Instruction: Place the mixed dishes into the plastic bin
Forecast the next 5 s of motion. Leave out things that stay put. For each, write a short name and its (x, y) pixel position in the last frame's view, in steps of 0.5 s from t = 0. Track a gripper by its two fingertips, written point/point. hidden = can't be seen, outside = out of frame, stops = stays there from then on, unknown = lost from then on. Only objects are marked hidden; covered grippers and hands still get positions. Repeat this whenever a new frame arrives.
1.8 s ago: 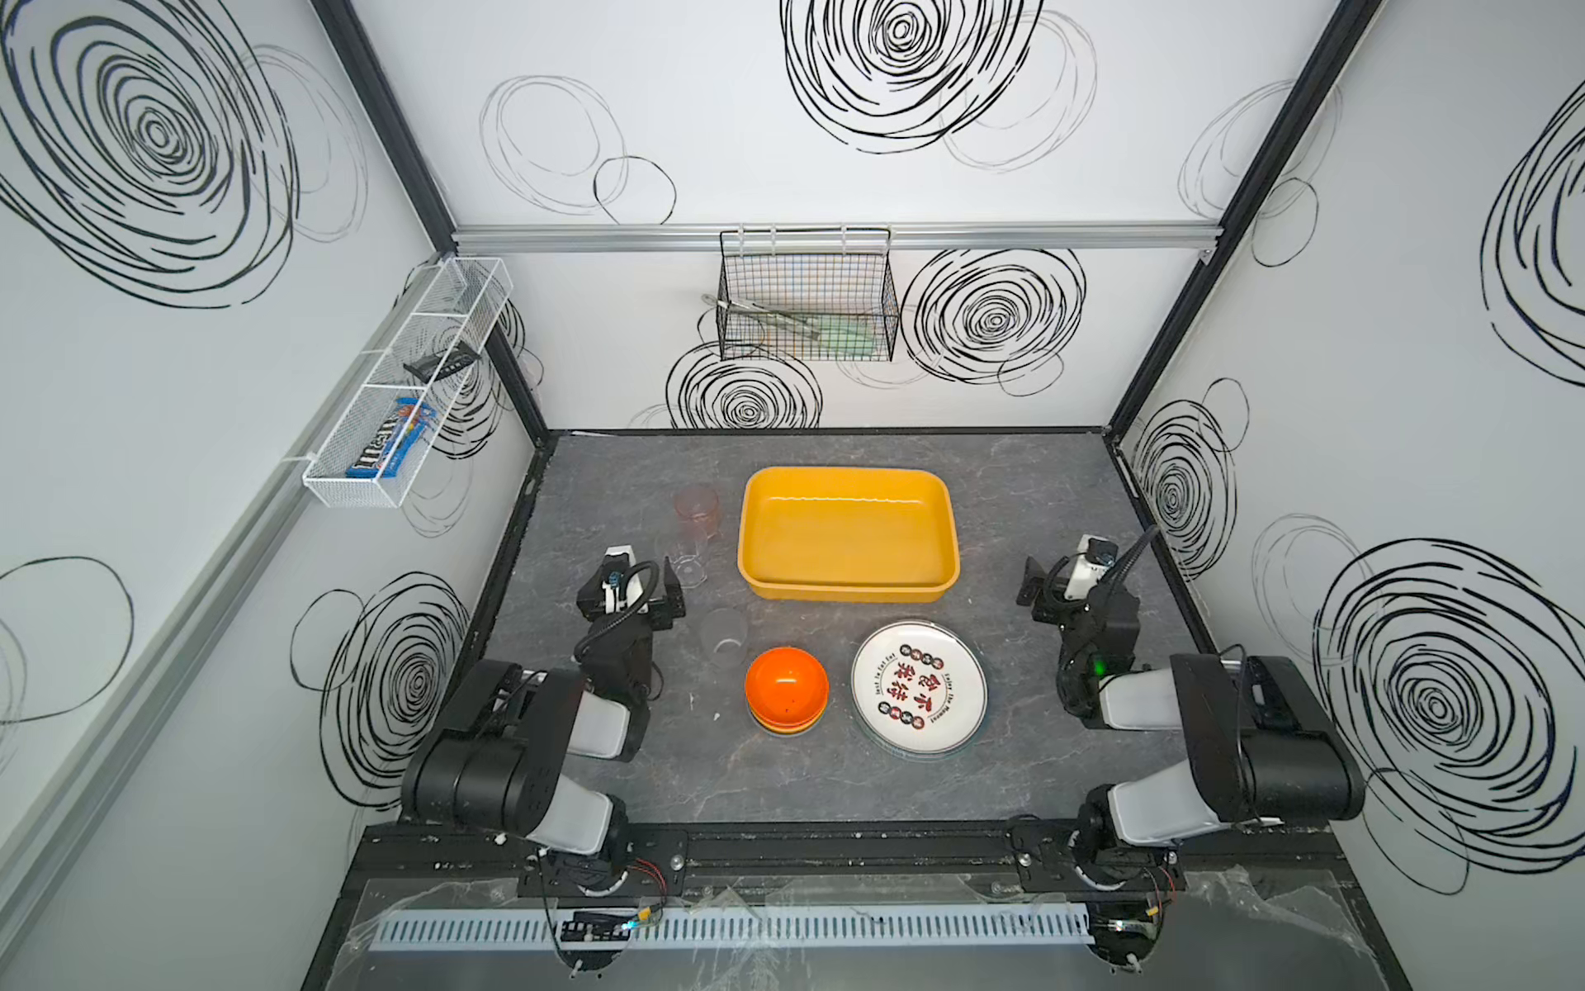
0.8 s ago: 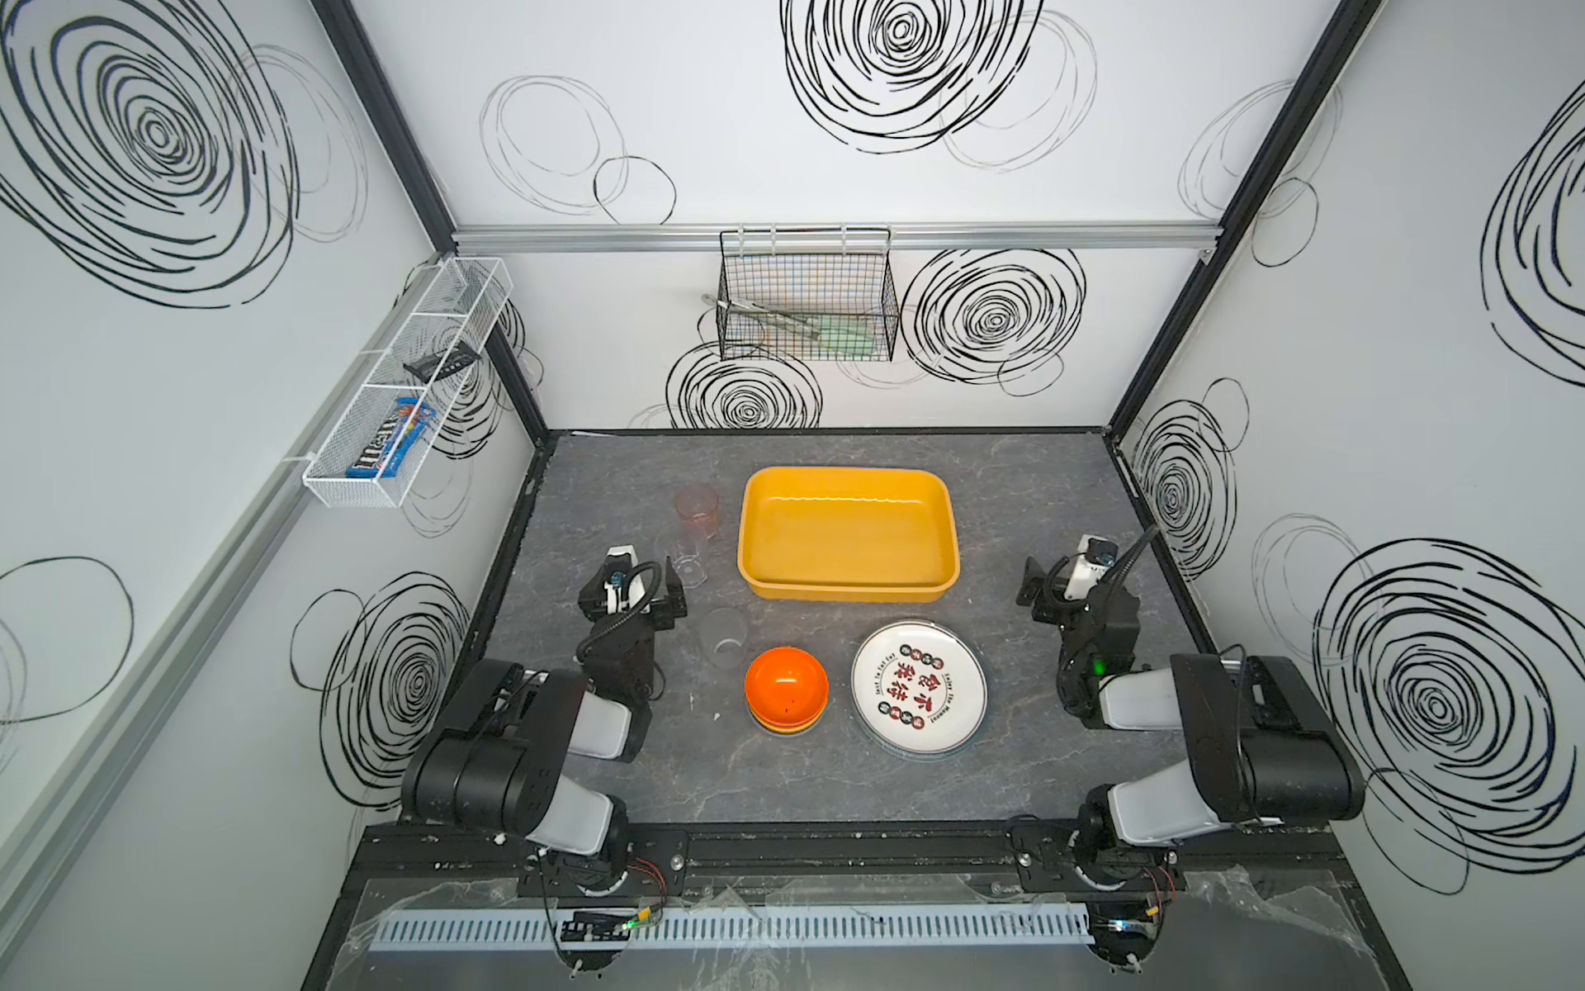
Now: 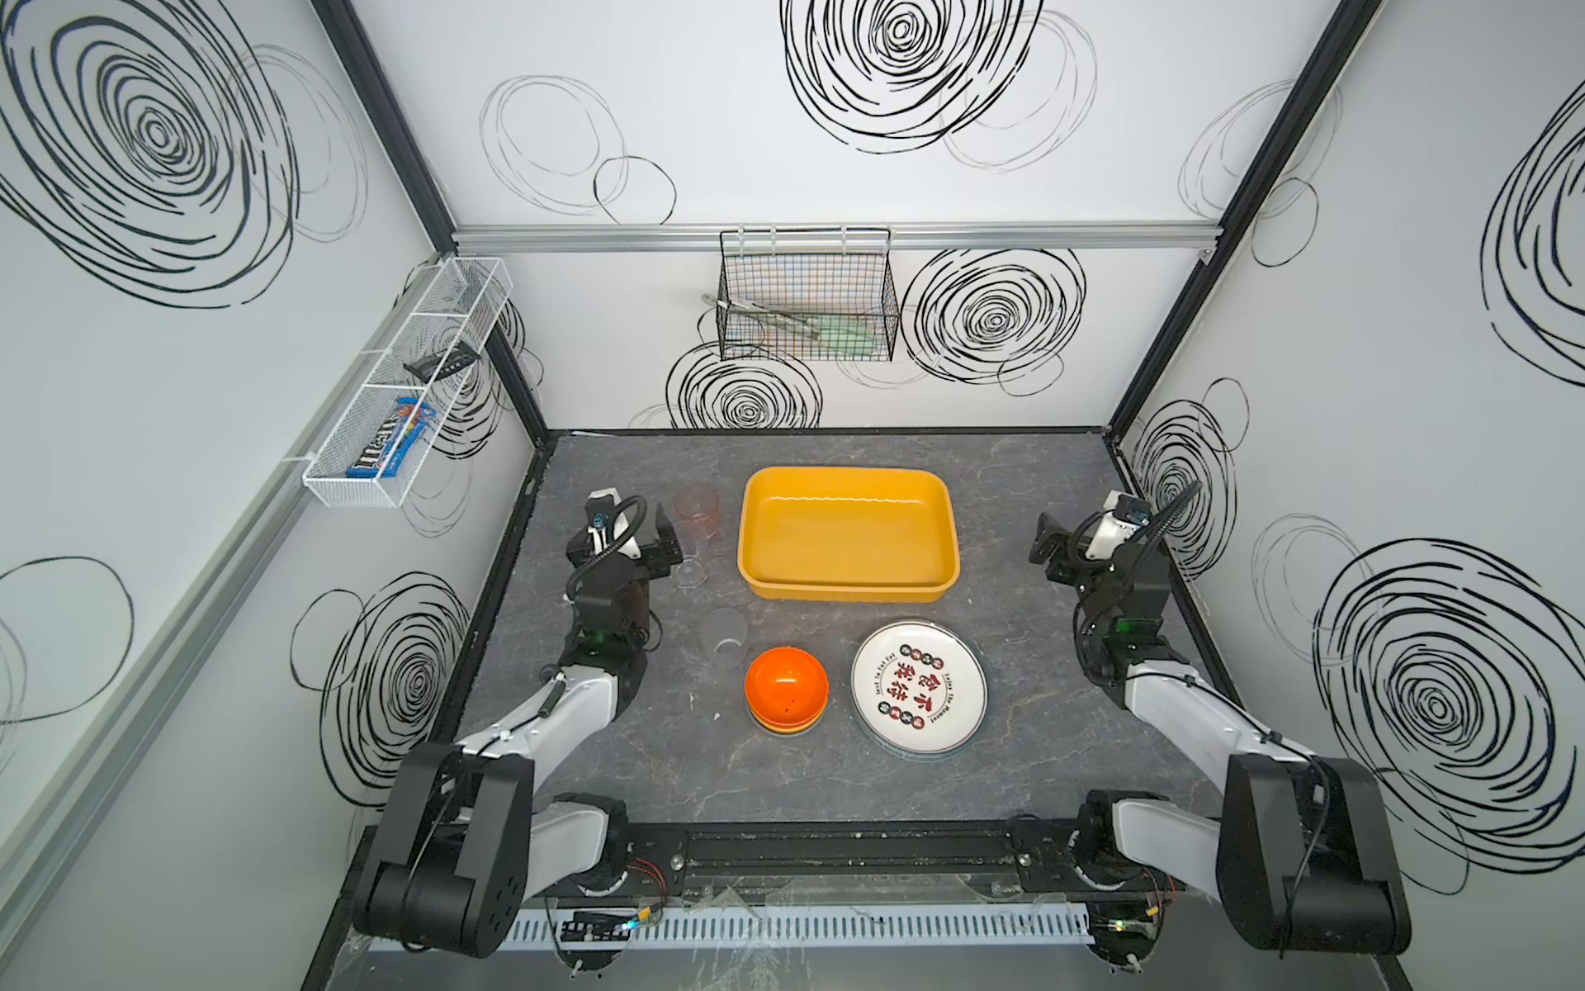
robot's left gripper: (597, 520)/(659, 506) (649, 516)/(692, 494) (806, 565)/(838, 563) (852, 630)/(886, 636) (859, 650)/(895, 661) (864, 657)/(892, 666) (869, 660)/(893, 668) (872, 666)/(893, 673) stops
robot's right gripper: (1044, 516)/(1102, 531) (1058, 535)/(1086, 567) (1022, 605)/(1047, 627) (991, 639)/(1020, 655) (989, 642)/(1019, 660) (988, 651)/(1018, 669) (988, 653)/(1018, 671) (988, 659)/(1017, 677) stops

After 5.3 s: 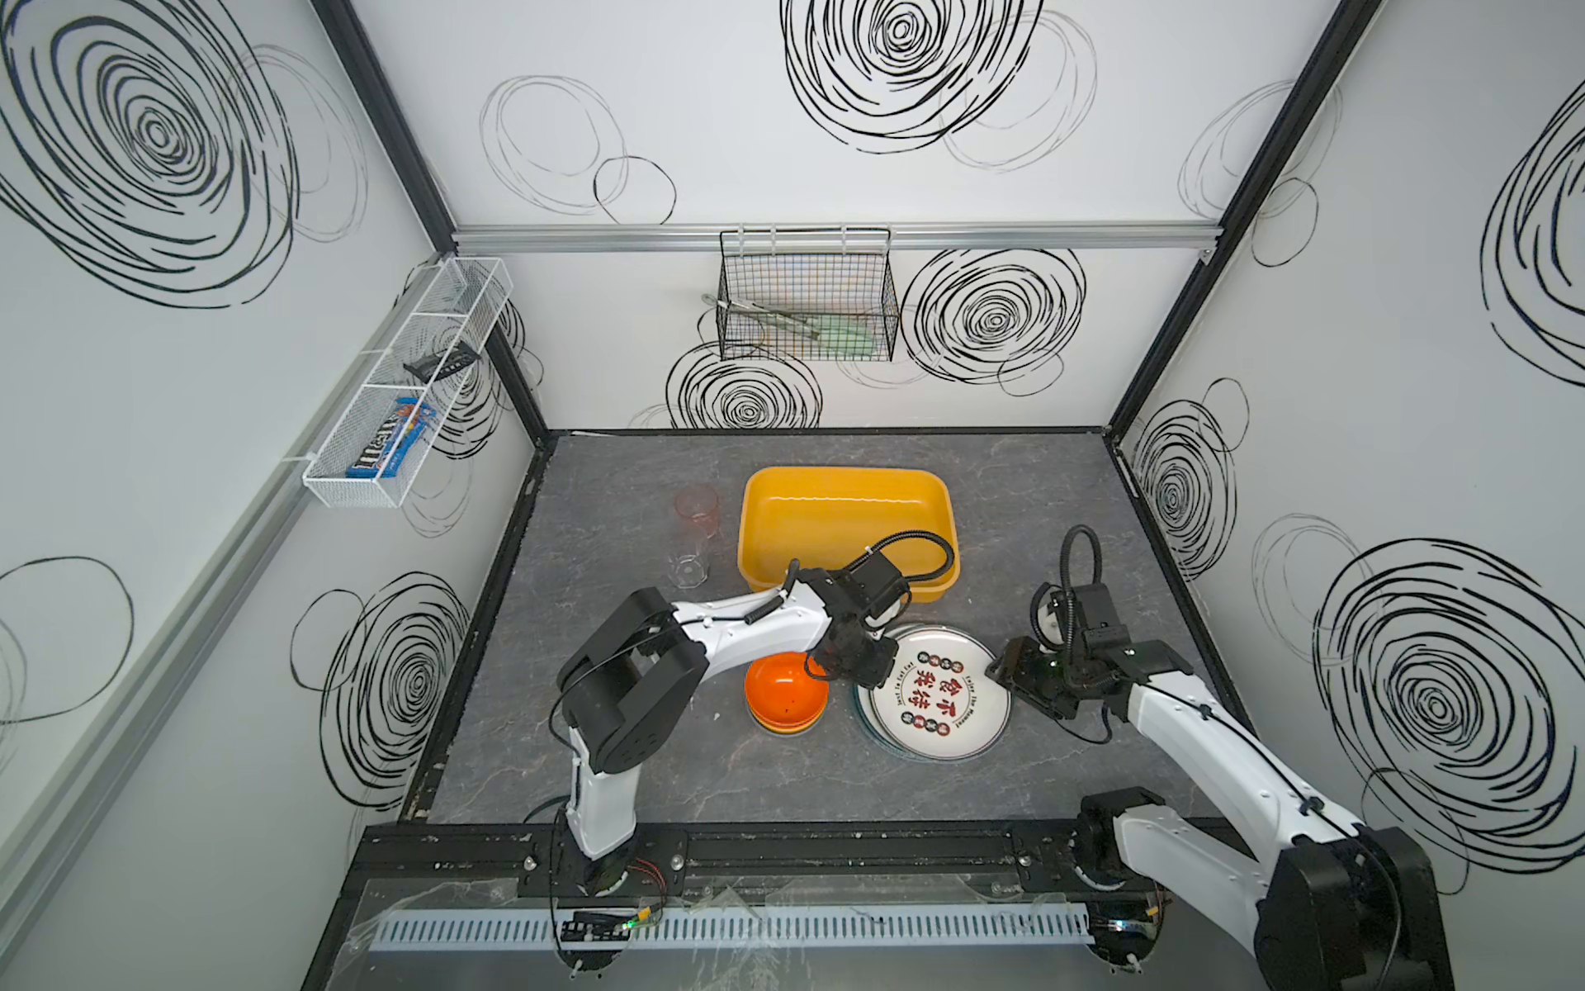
white plate with red characters: (941, 691) (946, 691) (949, 681) (951, 671) (943, 628) (921, 585) (872, 547) (830, 526) (813, 526) stops
robot's left gripper: (885, 674)/(897, 678) (890, 679)/(900, 682) (885, 674)/(899, 679) (883, 639)/(905, 645) (841, 607)/(872, 608) (780, 592)/(812, 584) (743, 586)/(774, 572) (738, 595)/(768, 580) stops
robot's right gripper: (986, 673)/(1014, 691) (987, 686)/(1004, 698) (991, 679)/(999, 684) (1003, 663)/(1007, 666) (1005, 621)/(1009, 623) (975, 575)/(978, 577) (916, 527)/(920, 529) (872, 507)/(875, 508) (854, 513)/(857, 515) (848, 520)/(851, 522) (845, 525)/(857, 533)

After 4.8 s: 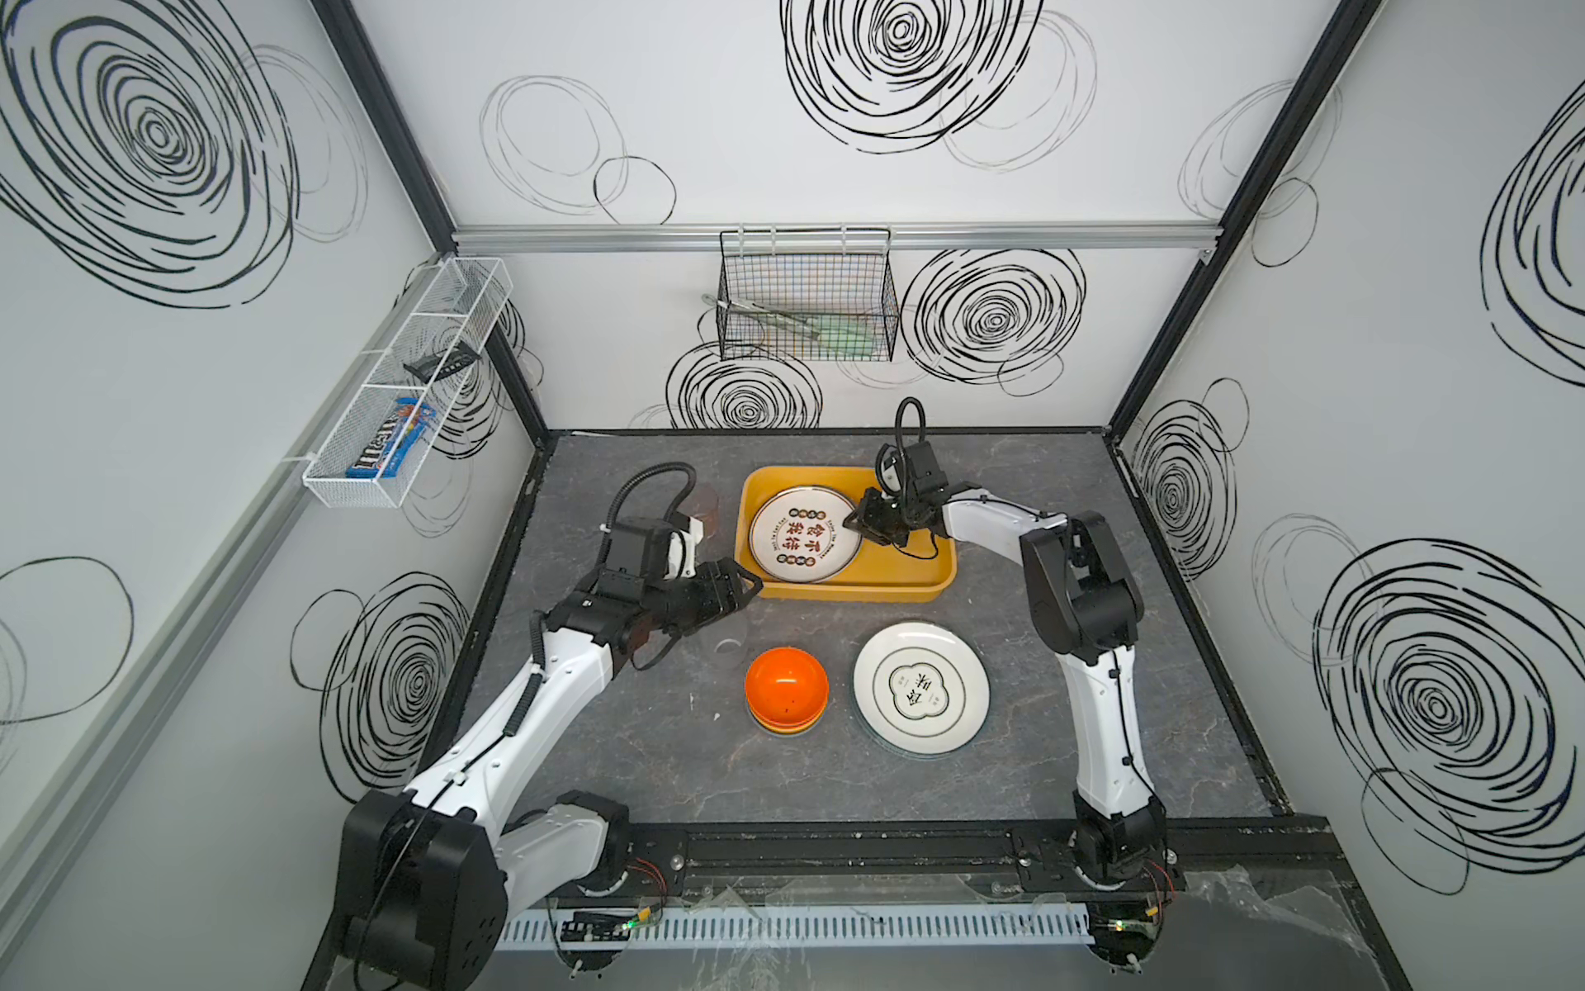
robot's left gripper: (733, 599)/(764, 582) (734, 599)/(764, 582) (752, 606)/(784, 596) (802, 611)/(835, 611) (849, 629)/(884, 636) (864, 652)/(900, 663) (865, 660)/(897, 670) (869, 663)/(899, 673) (871, 666)/(898, 675) stops
robot's right gripper: (844, 522)/(853, 527) (855, 520)/(873, 529) (882, 493)/(903, 502) (916, 566)/(938, 574) (973, 628)/(999, 641) (983, 659)/(1010, 675) (982, 671)/(1009, 688) (983, 672)/(1011, 689) stops

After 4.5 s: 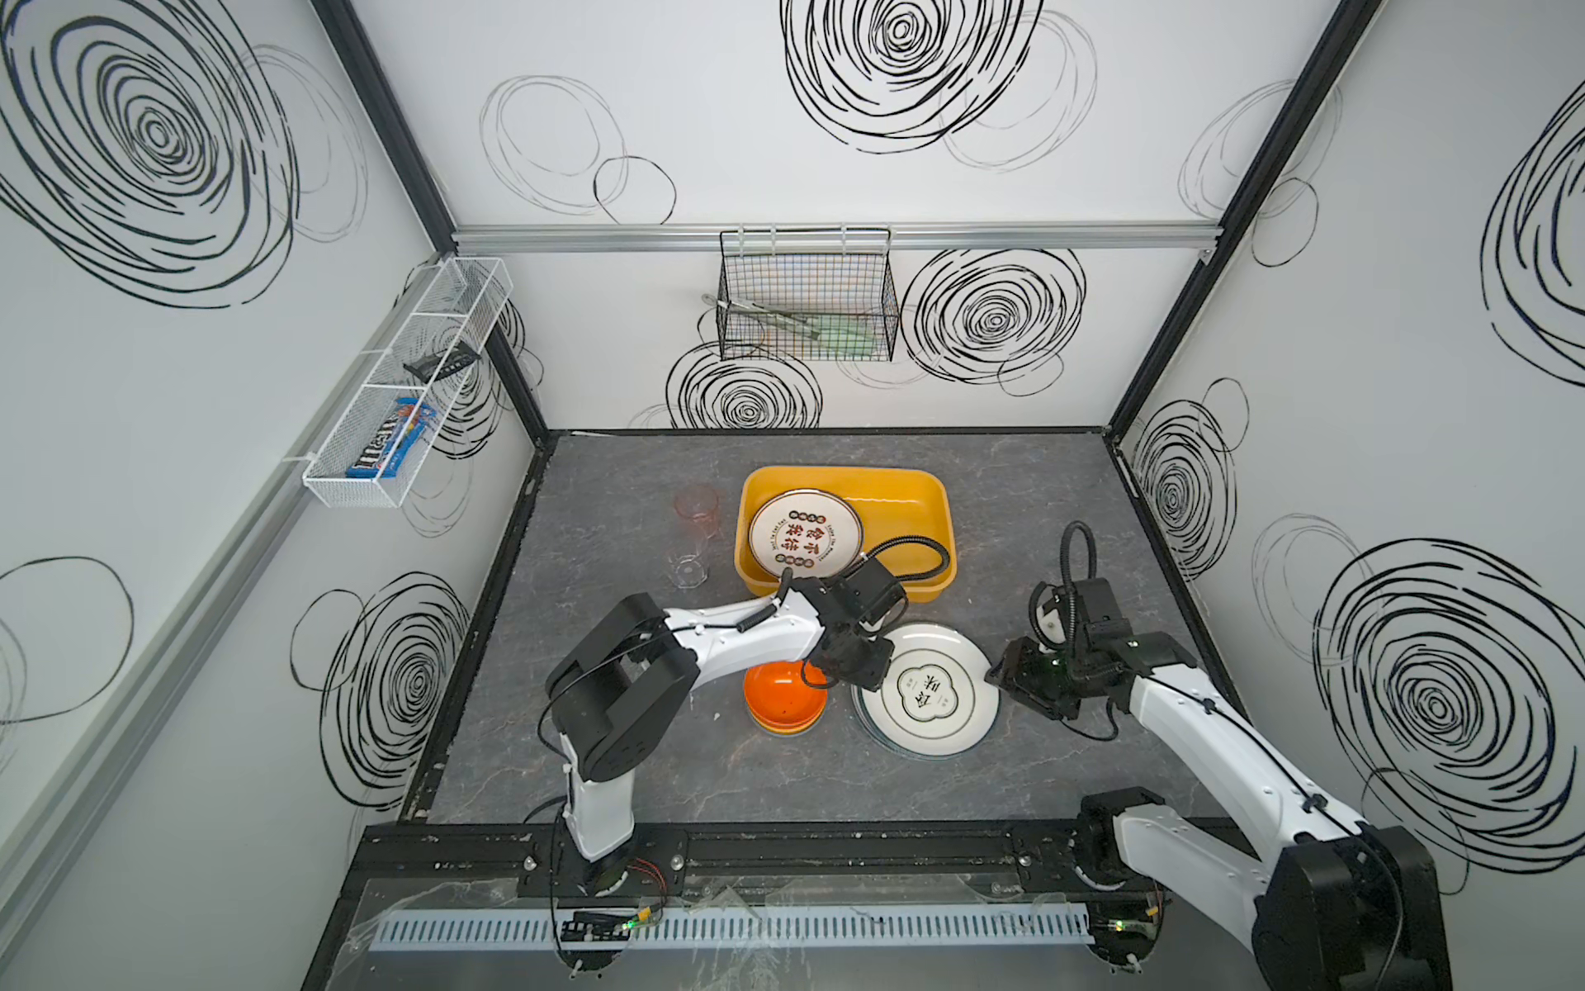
white plate with black outline motif: (931, 689) (931, 689) (931, 689) (930, 689) (929, 689) (931, 689) (939, 691) (945, 693) (948, 691) (944, 676) (954, 652)
robot's left gripper: (876, 669)/(898, 676) (879, 674)/(897, 680) (875, 670)/(900, 679) (874, 666)/(902, 676) (875, 664)/(901, 673) (878, 666)/(903, 675) (883, 671)/(904, 679) (888, 678)/(908, 685) (893, 679)/(913, 686) (894, 668)/(918, 676) (873, 617)/(904, 623)
robot's right gripper: (986, 678)/(1012, 694) (989, 683)/(1012, 698) (989, 685)/(1012, 700) (987, 689)/(1007, 702) (986, 691)/(1006, 705) (985, 690)/(1005, 703) (984, 689)/(1006, 704) (985, 693)/(1008, 709) (992, 696)/(1006, 706) (996, 678)/(1000, 681) (1006, 653)/(1010, 655)

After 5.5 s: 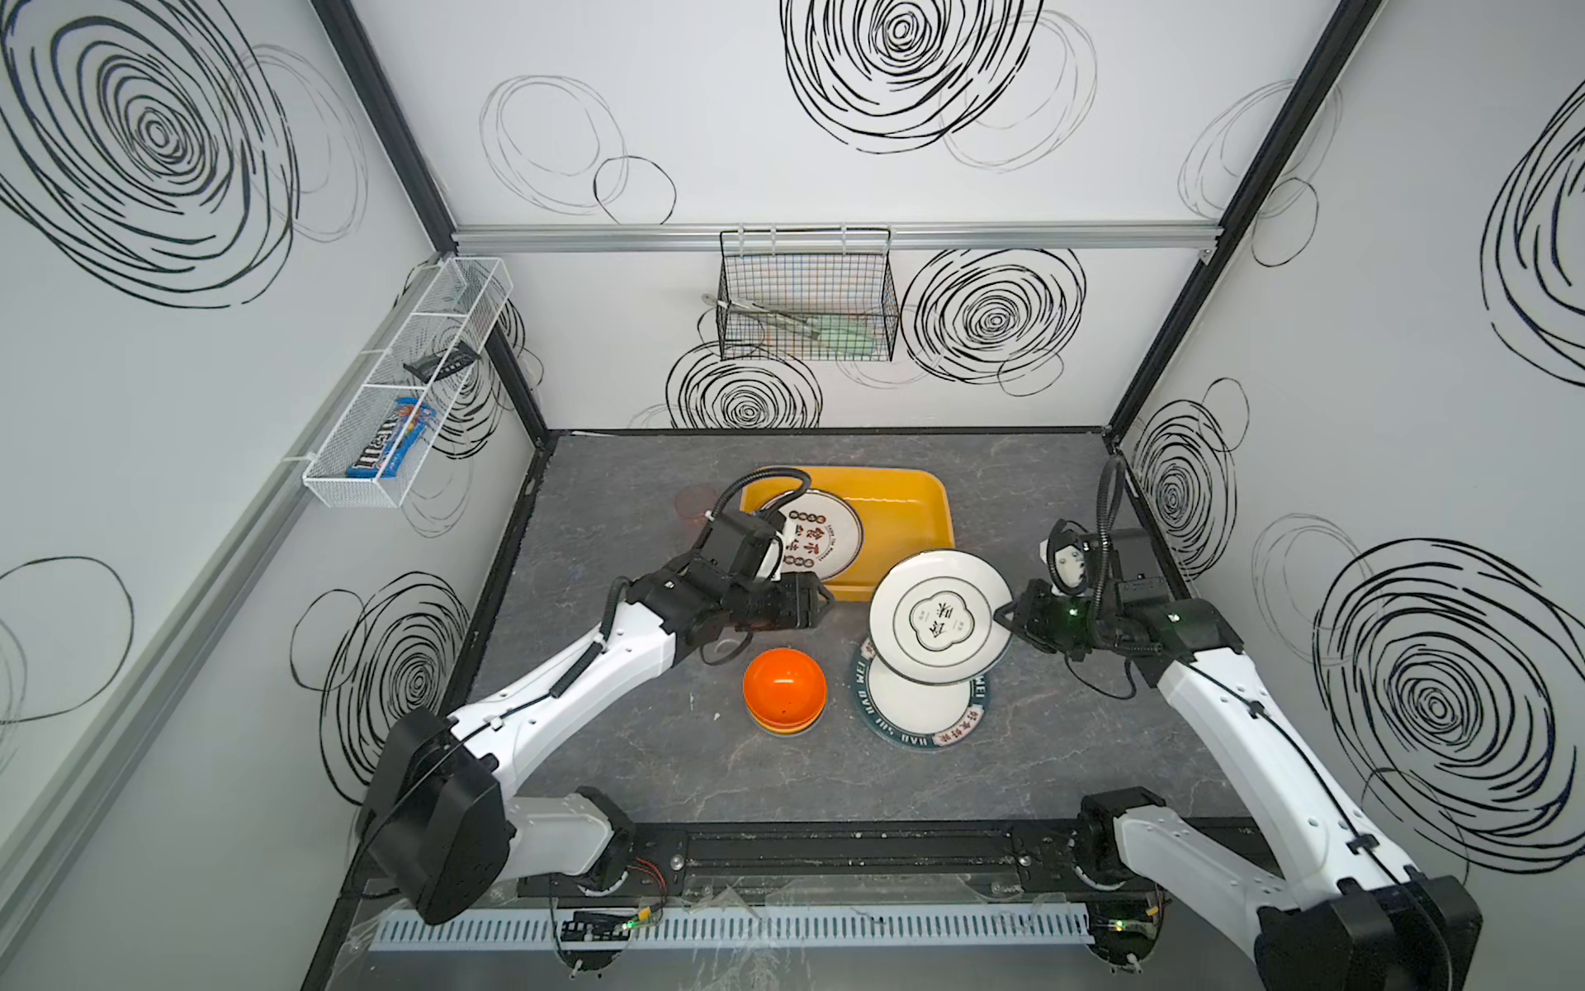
white plate with black outline motif: (941, 617) (900, 562) (863, 533) (838, 519) (827, 524) (819, 526) (814, 529) stops
robot's left gripper: (806, 603)/(839, 599) (757, 585)/(789, 573) (737, 585)/(769, 571) (738, 593)/(768, 577) (739, 601)/(769, 585) (740, 603)/(769, 587) (741, 603)/(770, 587) (741, 605)/(770, 588) (741, 607)/(769, 591) (767, 620)/(795, 608) (824, 618)/(856, 615)
robot's right gripper: (996, 616)/(999, 618) (952, 557)/(955, 559) (906, 520)/(909, 522) (878, 518)/(881, 519) (869, 516)/(872, 518) (861, 520)/(864, 522) (856, 525)/(866, 530) (854, 523)/(869, 528) (860, 527)/(877, 533) (878, 536)/(895, 542) (928, 582)/(948, 589)

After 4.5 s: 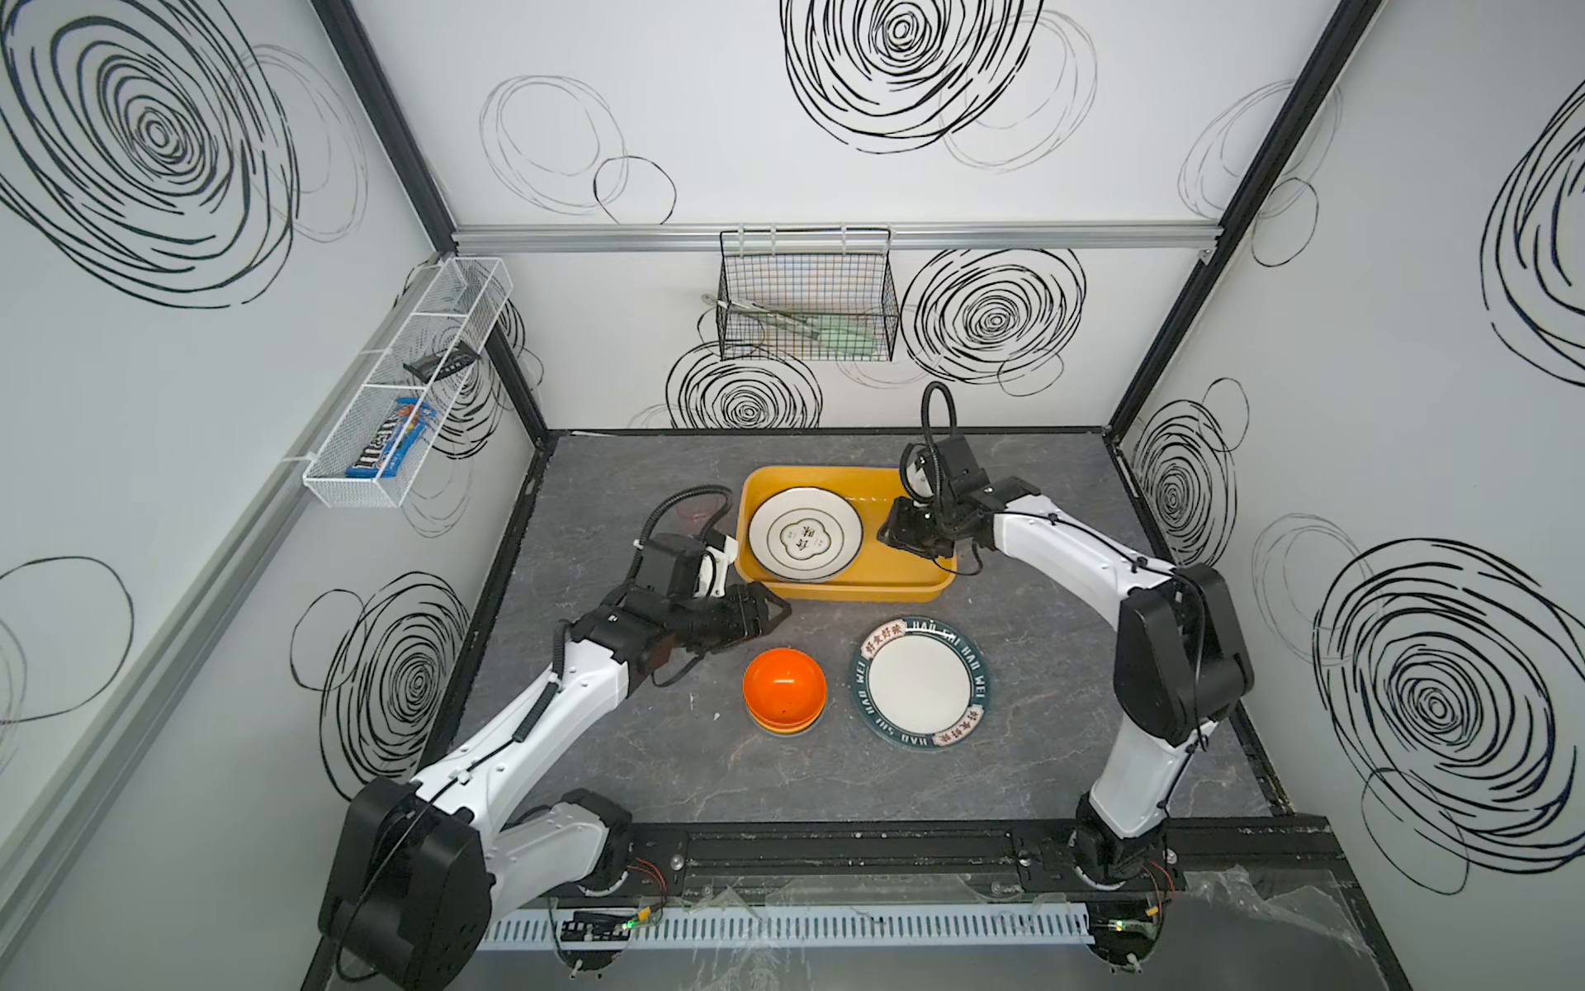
robot's left gripper: (767, 620)/(795, 608) (824, 618)/(856, 615) (865, 637)/(901, 642) (864, 657)/(901, 665) (868, 663)/(903, 671) (871, 665)/(904, 672) (875, 668)/(906, 675) (881, 677)/(909, 683) (883, 678)/(909, 684) (882, 678)/(908, 684) (886, 656)/(914, 662)
robot's right gripper: (878, 536)/(895, 542) (928, 582)/(948, 589) (975, 630)/(998, 643) (977, 673)/(1001, 688) (975, 679)/(999, 695) (970, 684)/(995, 699) (966, 682)/(990, 698) (968, 683)/(992, 699) (977, 690)/(993, 700) (985, 682)/(992, 687) (991, 672)/(995, 674)

